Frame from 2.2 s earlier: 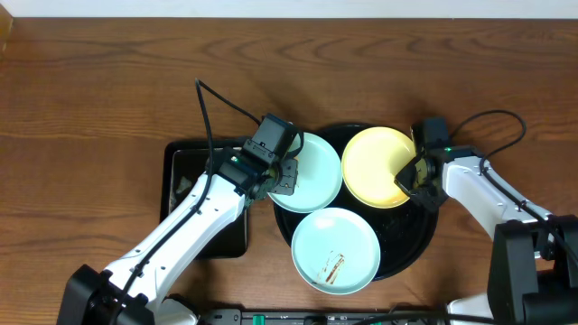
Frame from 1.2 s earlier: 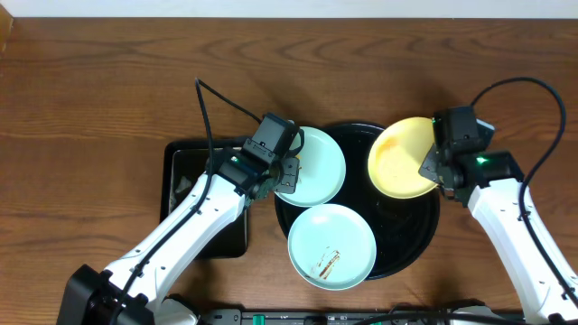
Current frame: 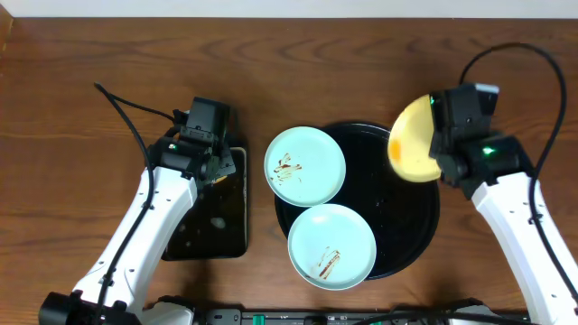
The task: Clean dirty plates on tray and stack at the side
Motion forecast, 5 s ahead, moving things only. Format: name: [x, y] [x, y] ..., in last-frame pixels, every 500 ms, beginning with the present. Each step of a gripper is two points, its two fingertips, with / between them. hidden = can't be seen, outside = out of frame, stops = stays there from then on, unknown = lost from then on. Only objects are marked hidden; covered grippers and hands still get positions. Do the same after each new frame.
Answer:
yellow plate: [424, 137] [426, 140] [428, 144] [433, 148] [482, 149] [510, 160] stops
yellow and green sponge: [214, 171] [214, 171] [214, 171] [214, 171] [214, 172] [214, 174] [213, 176] [213, 178] [212, 180] stops
robot's left gripper: [205, 164]/[207, 164] [205, 164]/[207, 163] [205, 164]/[207, 163] [205, 164]/[207, 164] [205, 165]/[207, 164] [205, 167]/[206, 166] [204, 169]/[206, 168] [203, 171]/[207, 170] [201, 174]/[206, 173] stops
robot's right gripper: [470, 134]/[470, 134] [469, 116]/[469, 116] [452, 123]/[452, 123] [459, 127]/[459, 127] [540, 144]/[540, 144] [558, 171]/[558, 171] [541, 169]/[576, 193] [532, 108]/[572, 135] [382, 131]/[415, 140] [342, 140]/[361, 145] [340, 165]/[355, 170]

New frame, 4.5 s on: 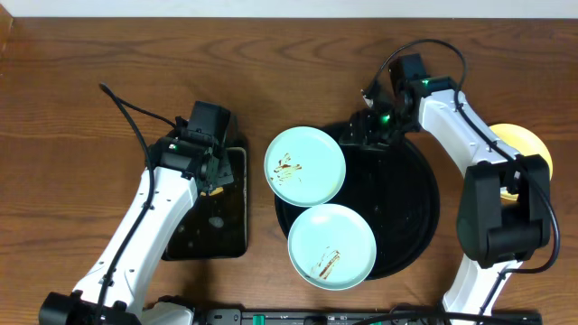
mint green plate: [305, 166] [305, 167] [304, 167] [298, 155] [309, 161] [359, 156] [364, 164] [364, 164] [353, 165] [346, 169] [339, 174]
light blue plate with sauce streak: [331, 246] [331, 246] [331, 246] [331, 246] [331, 246] [330, 246] [330, 246] [330, 246] [343, 255] [355, 260] [368, 263]
robot's right gripper: [342, 140]/[361, 145] [340, 165]/[355, 170] [333, 163]/[344, 167] [335, 166]/[335, 166] [346, 173]/[346, 173] [398, 162]/[398, 162] [390, 163]/[416, 171] [383, 188]/[404, 199] [379, 172]/[395, 185] [376, 168]/[390, 180] [362, 164]/[377, 176]

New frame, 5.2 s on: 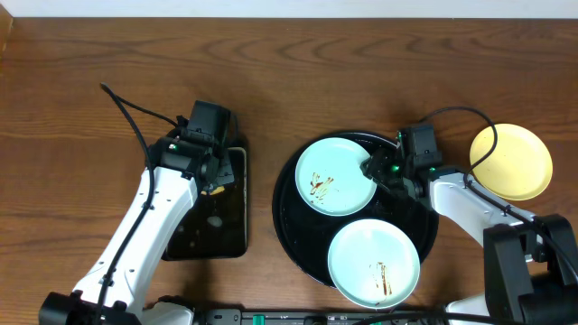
mint green plate: [336, 176] [332, 169] [328, 161] [335, 162] [339, 163] [338, 164] [341, 171] [347, 180] stops
light blue plate with sauce streak: [374, 264] [376, 263] [379, 263] [367, 263] [361, 264] stops
yellow and green sponge: [212, 182] [213, 182] [213, 182] [221, 193] [234, 195] [236, 184] [261, 175] [307, 171] [333, 177] [354, 181] [349, 181]
robot's left gripper: [202, 175]/[207, 174] [203, 175]/[209, 174] [205, 175]/[207, 174] [206, 183]/[207, 182] [232, 194]/[233, 194] [235, 189]/[237, 189] [254, 165]/[255, 164] [306, 171]/[307, 171] [334, 177]/[335, 177] [352, 180]/[353, 180] [358, 185]/[359, 184]
robot's right gripper: [363, 166]/[376, 175] [358, 171]/[366, 175] [362, 178]/[362, 178] [373, 180]/[373, 180] [373, 181]/[373, 181] [372, 182]/[372, 182] [372, 183]/[372, 183] [385, 192]/[385, 192] [395, 184]/[395, 184] [389, 188]/[389, 188] [390, 189]/[390, 189]

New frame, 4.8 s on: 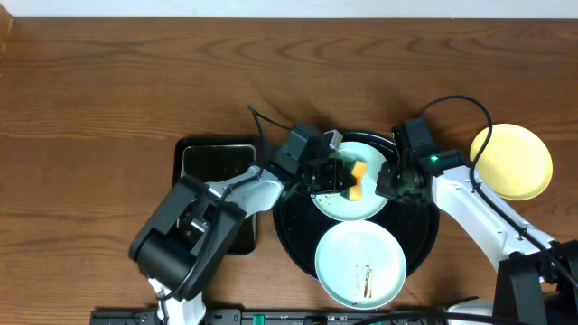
mint green plate: [350, 181] [347, 184] [345, 188] [344, 189] [344, 189] [344, 190] [344, 189] [342, 188] [337, 187] [333, 186] [330, 185]
yellow and green sponge: [355, 181] [340, 181] [325, 182] [322, 181] [359, 192] [361, 193] [352, 185] [339, 184] [325, 187] [311, 191] [308, 191]
robot's left gripper: [354, 181]/[355, 181] [340, 197]/[341, 197] [319, 186]/[320, 186] [318, 183]/[322, 182] [357, 193]/[359, 193] [359, 193]/[360, 193] [344, 181]/[345, 181] [343, 182]/[345, 181] [333, 181]/[334, 181] [309, 190]/[311, 189] [292, 193]/[294, 193]
robot's right gripper: [389, 189]/[389, 189] [390, 191]/[390, 191] [390, 191]/[390, 191] [389, 189]/[389, 189] [389, 188]/[389, 188] [389, 189]/[389, 189] [370, 182]/[406, 192] [369, 184]/[383, 188] [372, 187]/[372, 187] [372, 187]/[372, 187] [367, 188]/[367, 188]

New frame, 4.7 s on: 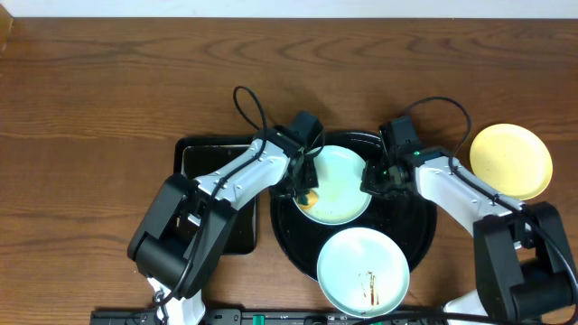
mint green plate: [331, 185] [330, 185] [329, 185] [329, 185] [339, 181] [341, 181] [340, 181] [329, 178] [342, 173] [362, 168] [383, 154]
light blue plate with sauce streak: [363, 273] [359, 273] [356, 274] [355, 274] [342, 272] [339, 272] [339, 272] [352, 271] stops
yellow and green sponge: [305, 192] [309, 190] [310, 183] [268, 172] [228, 170] [218, 170] [218, 171] [217, 174] stops
robot's left gripper: [297, 193]/[299, 193] [294, 192]/[296, 192] [310, 180]/[312, 180] [264, 166]/[266, 166] [215, 167]/[217, 166] [209, 166]/[211, 166] [210, 167]/[212, 167] stops
robot's right gripper: [370, 187]/[370, 187] [367, 188]/[367, 188] [367, 189]/[367, 189] [368, 189]/[368, 189] [392, 167]/[392, 167] [358, 169]/[394, 180] [358, 191]/[379, 202] [363, 188]/[363, 188] [367, 185]/[367, 185] [405, 170]/[405, 170] [434, 145]/[434, 145]

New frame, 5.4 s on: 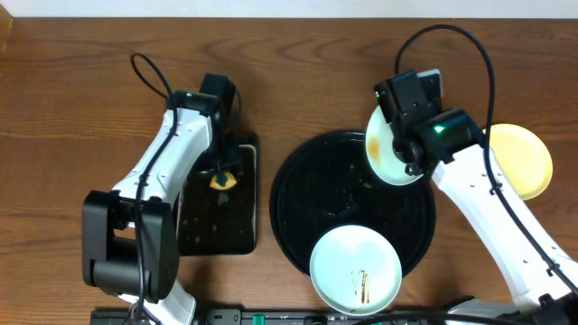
mint green plate: [399, 143] [401, 125] [403, 110] [389, 125] [452, 130] [488, 141] [511, 153] [522, 160] stops
yellow and green sponge: [223, 176] [235, 181] [237, 180] [237, 180] [237, 180] [236, 181] [236, 182] [236, 182] [232, 182] [215, 195] [215, 195]
robot's left gripper: [216, 171]/[218, 171] [230, 176]/[232, 176] [232, 175]/[233, 175] [232, 175]/[233, 175] [232, 176]/[234, 175] [232, 176]/[234, 176] [231, 178]/[233, 178] [231, 178]/[233, 177] [227, 178]/[229, 177] [209, 194]/[211, 193] [209, 192]/[211, 192]
robot's right gripper: [440, 125]/[440, 125] [431, 107]/[431, 107] [436, 101]/[436, 101] [421, 112]/[421, 112] [503, 134]/[503, 134] [542, 168]/[542, 168] [545, 188]/[545, 188] [528, 173]/[549, 196] [458, 141]/[485, 158] [423, 160]/[445, 169] [383, 229]/[402, 233]

